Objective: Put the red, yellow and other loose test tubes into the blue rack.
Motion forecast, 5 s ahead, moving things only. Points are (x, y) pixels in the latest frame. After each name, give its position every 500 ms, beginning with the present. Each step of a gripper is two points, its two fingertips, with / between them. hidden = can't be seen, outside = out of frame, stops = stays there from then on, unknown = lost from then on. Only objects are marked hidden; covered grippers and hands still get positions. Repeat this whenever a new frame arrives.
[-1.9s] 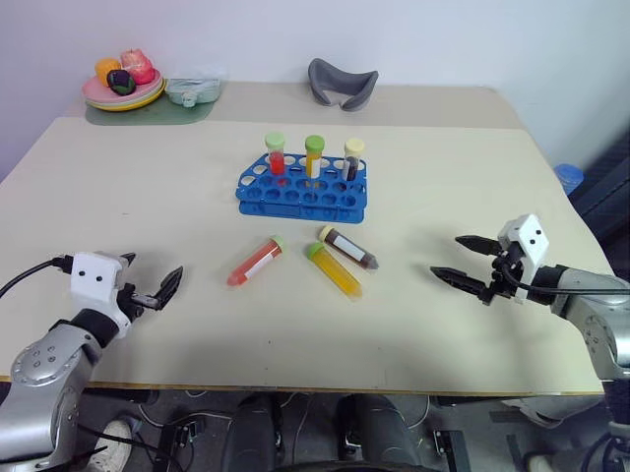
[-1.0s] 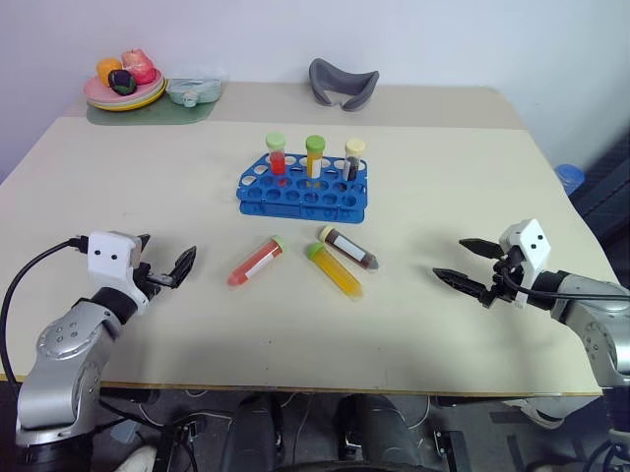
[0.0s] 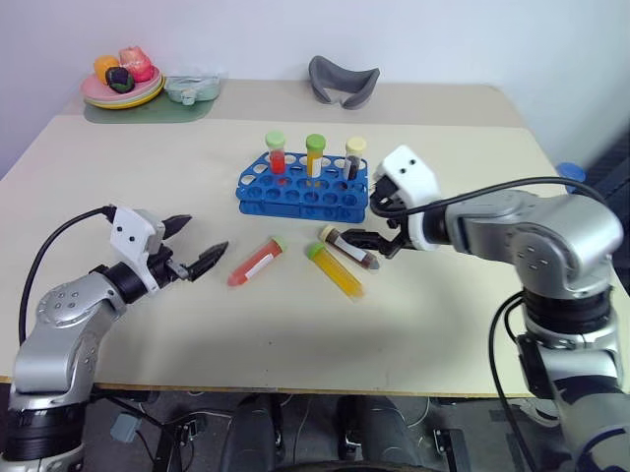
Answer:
dark brown test tube with cream cap: (348, 248) (348, 248) (348, 248) (348, 248) (348, 247) (348, 247) (353, 248) (354, 249) (354, 248) (347, 232) (313, 160)
left gripper: (192, 216)/(228, 242) (260, 275)/(282, 321) (262, 276)/(287, 321) (261, 275)/(287, 318) (261, 273)/(287, 316) (260, 271)/(286, 314) (259, 269)/(286, 312) (260, 268)/(285, 311) (263, 270)/(289, 313) (260, 265)/(287, 305) (242, 236)/(276, 268)
right gripper: (340, 235)/(371, 203) (341, 251)/(354, 214) (337, 257)/(345, 221) (341, 260)/(348, 228) (347, 260)/(355, 237) (352, 260)/(361, 244) (359, 262)/(367, 245) (359, 269)/(371, 239) (357, 267)/(371, 240) (351, 246)/(362, 232) (308, 180)/(328, 167)

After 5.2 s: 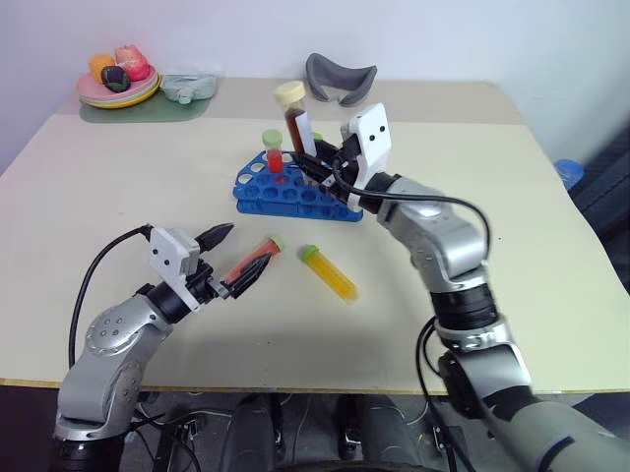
dark brown test tube with cream cap: (299, 132) (343, 147) (348, 170) (348, 175) (350, 179) (351, 182) (353, 187) stops
left gripper: (234, 224)/(272, 253) (237, 206)/(279, 227) (246, 200)/(287, 222) (250, 199)/(291, 223) (251, 199)/(293, 223) (250, 199)/(291, 223) (232, 203)/(274, 227) (224, 224)/(259, 256) (247, 270)/(268, 314) (267, 295)/(281, 346) (270, 293)/(285, 345)
right gripper: (291, 154)/(315, 141) (329, 160)/(352, 153) (335, 180)/(356, 175) (336, 184)/(358, 179) (337, 186)/(359, 181) (342, 190)/(366, 182) (362, 198)/(394, 180) (377, 230)/(410, 205) (331, 279)/(354, 243) (334, 290)/(345, 251) (333, 289)/(344, 251)

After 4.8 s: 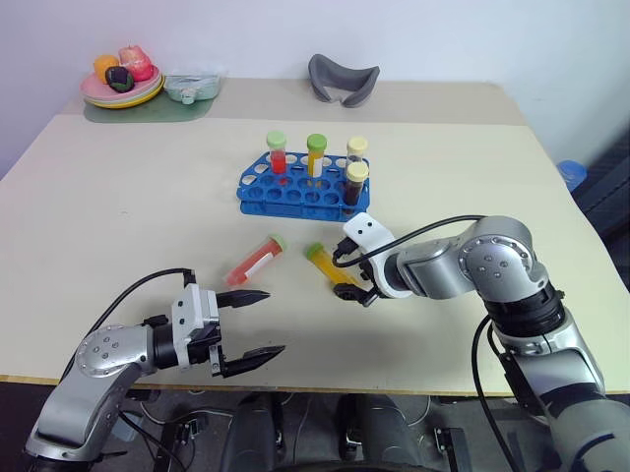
yellow test tube with green cap: (334, 272) (334, 272) (334, 272) (336, 269) (320, 224) (298, 156) (304, 158) (309, 165) (311, 168) (311, 172) (312, 176)
left gripper: (271, 294)/(285, 346) (269, 292)/(285, 343) (268, 291)/(285, 342) (268, 290)/(285, 340) (244, 267)/(270, 309) (237, 229)/(271, 262) (232, 207)/(272, 234) (231, 204)/(272, 231) (232, 207)/(272, 234) (233, 210)/(272, 238) (234, 213)/(273, 242)
right gripper: (334, 289)/(344, 249) (333, 288)/(345, 254) (336, 286)/(349, 265) (339, 284)/(350, 269) (323, 241)/(336, 225) (291, 173)/(312, 162) (294, 171)/(317, 163) (299, 177)/(322, 170) (300, 180)/(323, 174) (300, 183)/(323, 177) (299, 186)/(323, 181)

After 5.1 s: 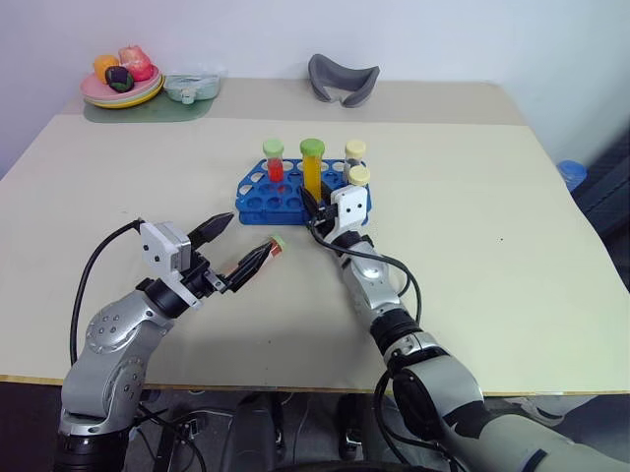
yellow test tube with green cap: (312, 177) (313, 193) (313, 193) (316, 193) (320, 193) stops
red test tube with light green cap: (257, 261) (257, 261) (257, 261) (257, 261) (260, 259) (263, 258) (265, 257) (264, 252) (252, 243) (242, 161) (266, 156)
left gripper: (234, 213)/(273, 242) (233, 214)/(272, 243) (211, 206)/(251, 231) (219, 230)/(257, 252) (229, 242)/(258, 266) (239, 255)/(259, 281) (247, 261)/(258, 274) (246, 257)/(258, 268) (234, 249)/(247, 262) (229, 170)/(251, 181) (256, 164)/(277, 172)
right gripper: (299, 187)/(323, 182) (290, 190)/(329, 179) (282, 165)/(320, 147) (345, 238)/(365, 196) (356, 274)/(370, 230) (367, 310)/(375, 265) (361, 306)/(370, 261) (360, 305)/(369, 260) (359, 306)/(368, 261) (352, 265)/(367, 223) (345, 257)/(360, 218)

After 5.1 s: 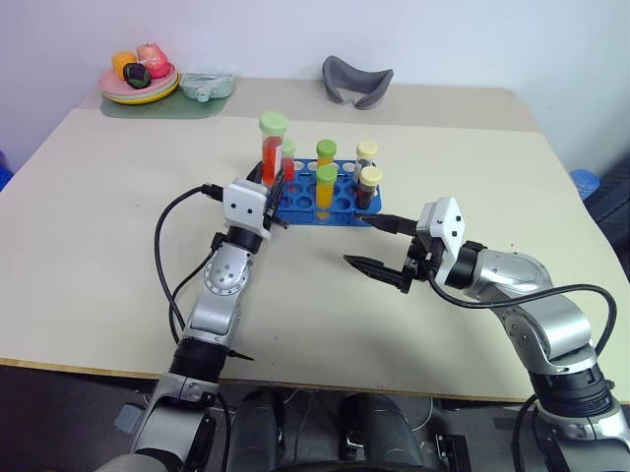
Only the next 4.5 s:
red test tube with light green cap: (271, 155) (286, 170) (283, 174) (285, 173) (284, 173) (282, 174) (284, 177) (285, 180) (284, 188) (282, 193)
left gripper: (262, 162)/(282, 170) (276, 175)/(297, 183) (274, 179)/(295, 187) (275, 177)/(297, 184) (274, 178)/(296, 185) (271, 180)/(293, 186) (273, 182)/(296, 189) (276, 185)/(298, 192) (273, 191)/(304, 202) (265, 200)/(303, 218)

